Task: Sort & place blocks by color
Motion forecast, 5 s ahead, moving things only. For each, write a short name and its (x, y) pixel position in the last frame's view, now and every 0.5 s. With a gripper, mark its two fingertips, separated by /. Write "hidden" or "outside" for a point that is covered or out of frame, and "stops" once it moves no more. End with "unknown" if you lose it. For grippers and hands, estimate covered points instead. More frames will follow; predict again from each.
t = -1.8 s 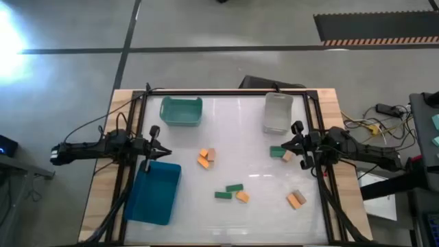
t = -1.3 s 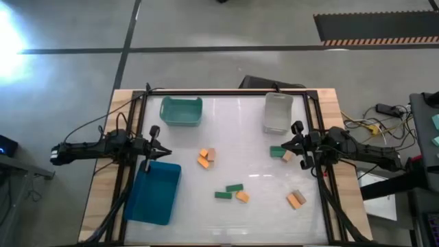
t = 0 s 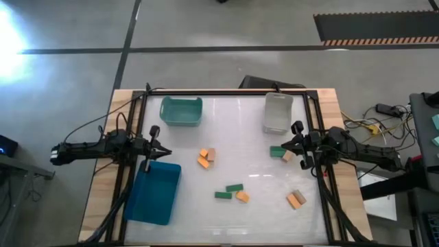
robot's left gripper: (174, 154)/(174, 154) (172, 152)/(172, 152) (163, 146)/(163, 146) (167, 125)/(167, 126) (196, 124)/(196, 124) (198, 137)/(198, 137) (212, 148)/(212, 148) (209, 148)/(213, 151) (209, 147)/(216, 151) (209, 150)/(215, 153) (211, 150)/(216, 154)
robot's right gripper: (279, 147)/(279, 147) (279, 147)/(279, 147) (279, 147)/(279, 147) (280, 147)/(280, 147) (280, 146)/(280, 146) (280, 146)/(280, 146) (279, 138)/(279, 138) stops

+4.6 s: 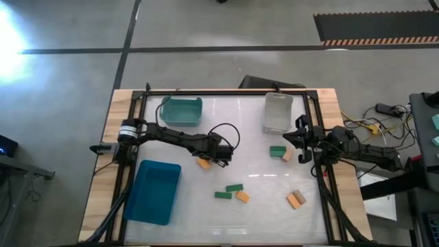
blue plastic bin: (153, 192) (153, 192) (153, 192) (153, 192) (154, 191) (161, 188) (167, 185) (171, 182) (165, 185) stops
robot's left gripper: (209, 150)/(215, 153) (212, 150)/(216, 153) (218, 161)/(219, 166) (166, 180)/(165, 186) (169, 191)/(168, 196) (182, 161)/(182, 166) (171, 186)/(171, 192) (157, 192)/(156, 197) (169, 173)/(169, 179) (169, 159)/(168, 169) (187, 159)/(187, 172)

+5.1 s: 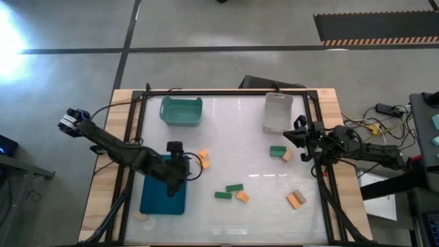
robot's left gripper: (193, 159)/(193, 172) (202, 149)/(203, 163) (198, 146)/(199, 160) (195, 138)/(198, 151) (193, 135)/(196, 147) (188, 133)/(191, 145) stops
robot's right gripper: (280, 135)/(280, 135) (273, 130)/(273, 130) (262, 127)/(262, 127) (250, 131)/(250, 131) (250, 146)/(250, 146) (270, 153)/(270, 153) (270, 153)/(270, 153) (282, 155)/(288, 153) (270, 149)/(277, 144) (274, 151)/(276, 148) (274, 147)/(274, 147)

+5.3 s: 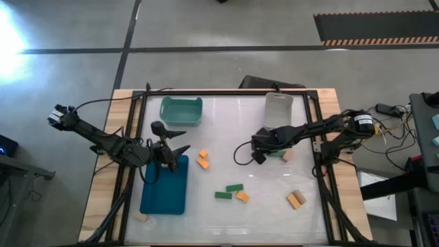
robot's left gripper: (187, 132)/(190, 145) (187, 132)/(190, 145) (187, 132)/(190, 145) (187, 132)/(190, 145) (187, 132)/(190, 145) (187, 132)/(190, 145) (186, 134)/(191, 147) (185, 162)/(186, 176) (135, 202)/(132, 216) (122, 205)/(119, 217) (129, 210)/(126, 222)
robot's right gripper: (263, 147)/(263, 147) (261, 152)/(261, 149) (261, 154)/(262, 147) (257, 149)/(257, 146) (267, 119)/(268, 116) (274, 107)/(276, 104) (267, 108)/(271, 102) (252, 126)/(254, 120) (240, 152)/(240, 147) (237, 163)/(236, 158) (240, 174)/(239, 168)

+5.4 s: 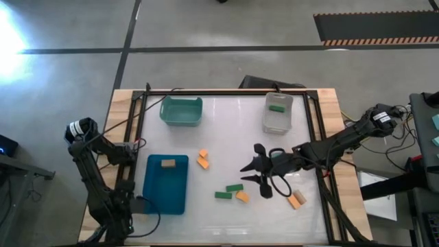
robot's left gripper: (129, 203)/(128, 210) (142, 203)/(142, 204) (136, 214)/(135, 219) (141, 210)/(137, 222) (140, 211)/(138, 219) (135, 210)/(134, 214) (136, 218)/(135, 222) (139, 211)/(137, 225) (139, 211)/(138, 222) (135, 213)/(135, 218) (130, 227)/(129, 234)

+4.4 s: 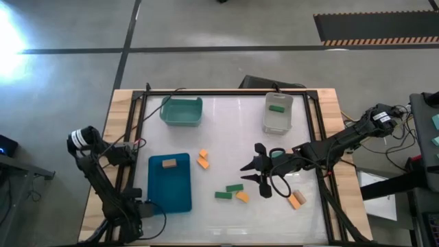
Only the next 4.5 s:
robot's left gripper: (137, 212)/(136, 218) (131, 225)/(130, 231) (148, 227)/(147, 234) (170, 183)/(169, 189) (168, 169)/(168, 176) (177, 169)/(177, 178) (203, 172)/(199, 181) (194, 166)/(191, 176) (191, 156)/(189, 166) (192, 157)/(190, 167)
robot's right gripper: (241, 177)/(241, 171) (241, 177)/(241, 171) (241, 177)/(241, 171) (241, 177)/(241, 171) (241, 177)/(241, 171) (241, 177)/(241, 171) (243, 176)/(243, 170) (240, 167)/(241, 161) (252, 152)/(255, 148) (272, 157)/(275, 152)

